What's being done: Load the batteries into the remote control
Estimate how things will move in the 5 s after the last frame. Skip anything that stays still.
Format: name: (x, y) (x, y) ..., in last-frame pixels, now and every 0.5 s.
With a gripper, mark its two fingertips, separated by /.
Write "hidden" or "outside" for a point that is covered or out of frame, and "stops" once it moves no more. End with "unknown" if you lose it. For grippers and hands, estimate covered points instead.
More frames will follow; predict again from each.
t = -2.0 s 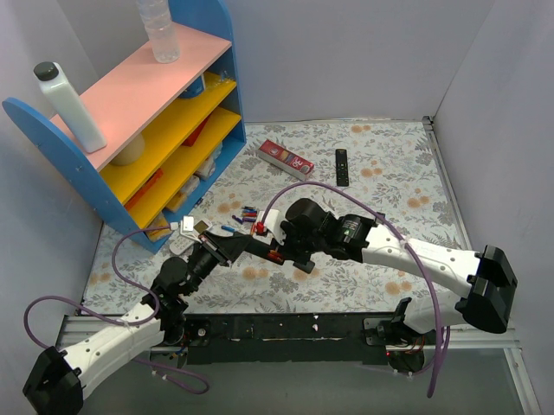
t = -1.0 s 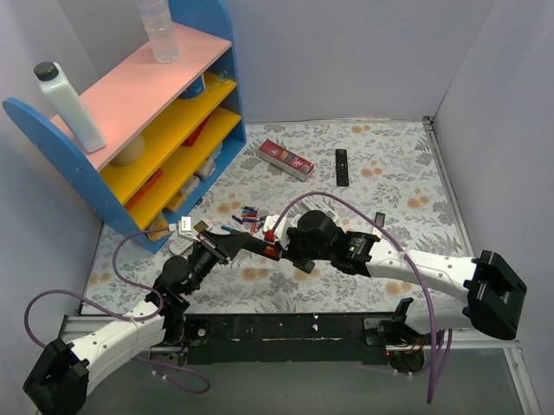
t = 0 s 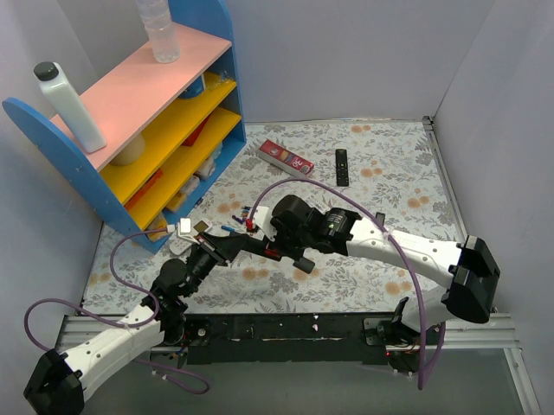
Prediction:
robot's right gripper: (279, 251)/(280, 250) (281, 251)/(282, 250) (281, 250)/(281, 249) (281, 249)/(281, 248) (279, 244)/(280, 240) (277, 244)/(281, 233) (272, 246)/(278, 229) (276, 242)/(285, 225) (291, 231)/(294, 228) (289, 237)/(291, 234) (287, 240)/(288, 238)

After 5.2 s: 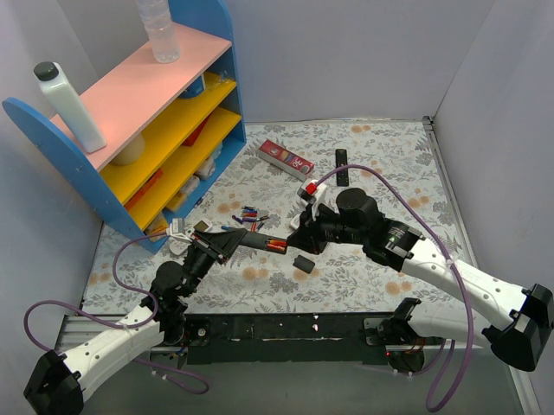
black remote control: (261, 242) (261, 242) (261, 242) (260, 245) (259, 245) (260, 243) (261, 242) (261, 243) (259, 247) (251, 253) (245, 255)
red and orange battery: (277, 244) (276, 244) (276, 245) (276, 248) (275, 248) (276, 245) (277, 244) (278, 245) (275, 249) (267, 256) (261, 257)
robot's left gripper: (245, 229)/(245, 228) (245, 230)/(245, 228) (246, 230)/(246, 229) (246, 232)/(246, 231) (245, 233)/(246, 232) (244, 229)/(243, 228) (245, 228)/(245, 228) (246, 228)/(246, 228) (246, 233)/(247, 232) (237, 244)/(238, 242) (232, 246)/(233, 244)
robot's right gripper: (286, 240)/(287, 239) (284, 241)/(284, 241) (281, 241)/(281, 241) (278, 246)/(278, 246) (280, 249)/(281, 246) (286, 241)/(297, 224) (282, 244)/(288, 234) (281, 244)/(283, 241) (289, 250)/(300, 235) (304, 268)/(318, 250) (302, 272)/(314, 253)

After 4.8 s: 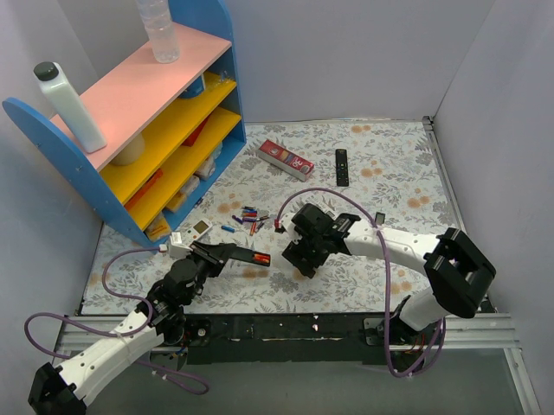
black remote control: (245, 255) (245, 255) (246, 255) (246, 255) (250, 252) (256, 251) stops
red and orange battery: (261, 257) (261, 257) (262, 257) (262, 257) (266, 255) (271, 254) (275, 254) hidden hidden hidden hidden
robot's left gripper: (232, 246)/(233, 243) (232, 246)/(233, 244) (233, 245)/(234, 243) (233, 246)/(234, 243) (237, 242)/(238, 240) (242, 239)/(243, 238) (247, 238)/(247, 236) stops
robot's right gripper: (303, 273)/(315, 253) (302, 274)/(314, 255) (302, 276)/(312, 259) (303, 274)/(311, 261) (305, 272)/(310, 262) (302, 260)/(307, 250) (290, 257)/(294, 246) (285, 262)/(288, 250) (284, 263)/(286, 251) stops

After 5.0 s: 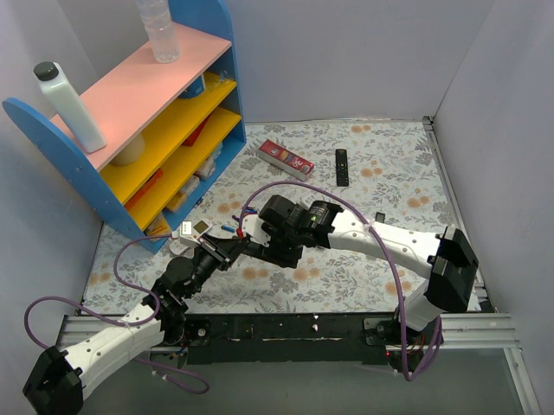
black remote control: (260, 251) (260, 250) (259, 249) (259, 251) (261, 255) (261, 256) (262, 253) (274, 247) (335, 214) (397, 205) (405, 211)
black battery cover: hidden hidden hidden hidden (277, 260) (277, 261) (278, 259) (289, 253) (345, 227) (398, 221) (404, 225)
robot's left gripper: (248, 240)/(249, 238) (249, 239)/(250, 238) (250, 238)/(251, 236) (249, 238)/(249, 237) (249, 243)/(250, 241) (248, 244)/(249, 242) (247, 241)/(248, 239) (242, 245)/(247, 237) (210, 233)/(224, 223) (204, 236)/(220, 226) (209, 235)/(230, 227)
robot's right gripper: (280, 265)/(283, 253) (279, 264)/(281, 253) (279, 262)/(281, 251) (260, 262)/(265, 241) (256, 258)/(261, 241) (256, 261)/(261, 242) (256, 264)/(260, 248) (264, 256)/(269, 244) (335, 215)/(345, 209) (394, 214)/(406, 216) (396, 210)/(414, 215)

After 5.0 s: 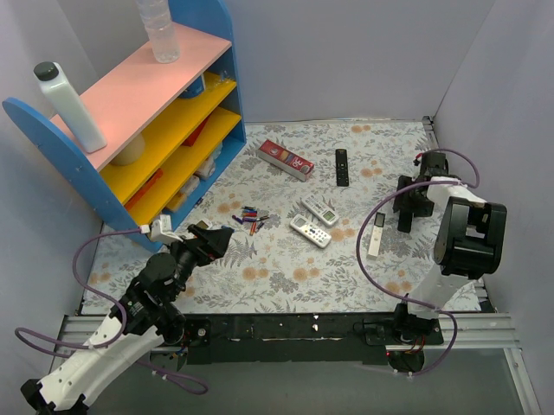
slim white remote control: (377, 234) (377, 234) (375, 233) (370, 229) (324, 233) (299, 248) (290, 248) (276, 247) (271, 245) (269, 244) (267, 240)
robot's left gripper: (210, 235)/(230, 227) (224, 237)/(245, 231) (238, 242)/(257, 236) (254, 243)/(270, 240) (272, 227)/(284, 233) (285, 226)/(291, 235) (281, 225)/(283, 227) (260, 227)/(265, 224) (257, 229)/(263, 225) (245, 221)/(260, 216) (248, 225)/(258, 233)
robot's right gripper: (395, 210)/(414, 214) (373, 213)/(394, 219) (370, 235)/(386, 238) (365, 232)/(373, 233) (318, 237)/(322, 233) (294, 253)/(295, 248) (288, 259)/(292, 247) (276, 261)/(291, 241) (274, 261)/(284, 250) (274, 258)/(279, 253) (270, 259)/(273, 253)

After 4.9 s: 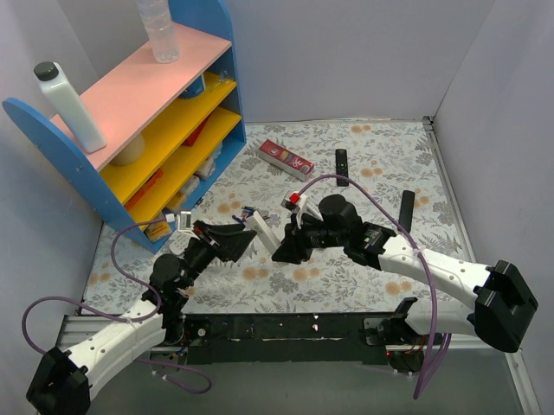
slim white remote control: (268, 239) (261, 246) (261, 245) (256, 245) (258, 245) (263, 241) (266, 245) (268, 255) stops
robot's left gripper: (244, 224)/(255, 230) (257, 230)/(258, 235) (253, 229)/(256, 229) (247, 232)/(251, 229) (246, 232)/(250, 229) (246, 227)/(252, 232) (256, 233)/(258, 244) (260, 239)/(262, 257) (265, 243)/(266, 258) (266, 250)/(267, 258) (261, 244)/(263, 251)
robot's right gripper: (272, 256)/(274, 251) (267, 267)/(268, 262) (266, 261)/(274, 245) (253, 255)/(268, 237) (259, 253)/(264, 248) (266, 250)/(270, 243) (274, 257)/(277, 249) (276, 266)/(277, 258) (276, 270)/(277, 262) (278, 273)/(279, 265) (275, 267)/(275, 258)

